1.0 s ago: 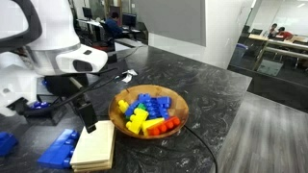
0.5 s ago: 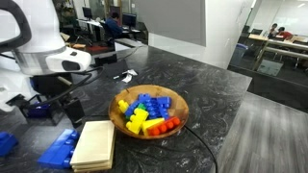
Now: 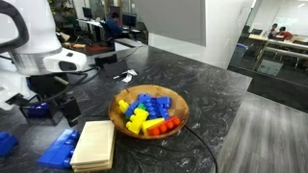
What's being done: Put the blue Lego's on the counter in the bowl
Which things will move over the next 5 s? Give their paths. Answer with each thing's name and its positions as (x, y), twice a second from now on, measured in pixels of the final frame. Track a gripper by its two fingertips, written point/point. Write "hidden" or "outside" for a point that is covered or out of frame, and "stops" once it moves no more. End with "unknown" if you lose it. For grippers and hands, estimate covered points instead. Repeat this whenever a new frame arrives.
large blue Lego block: (60, 149) (60, 149) (60, 149) (60, 149) (60, 149) (59, 150) (59, 151) (58, 151) (57, 144) (55, 134) (54, 124)
gripper: (74, 124)/(57, 113) (60, 129)/(40, 120) (49, 131)/(25, 125) (53, 134)/(30, 127) (70, 138)/(48, 134) (80, 138)/(58, 136) (82, 135)/(61, 134) (78, 139)/(56, 139) (72, 142)/(56, 141) (69, 134)/(54, 133) (75, 114)/(61, 113)

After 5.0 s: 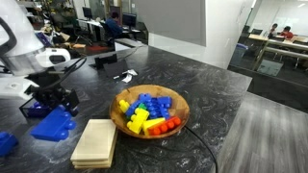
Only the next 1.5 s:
large blue Lego block: (54, 124) (90, 110) (117, 104) (125, 107)
gripper: (75, 114)/(61, 113) (111, 98)/(98, 98) (130, 99)/(119, 98) (142, 99)/(131, 98)

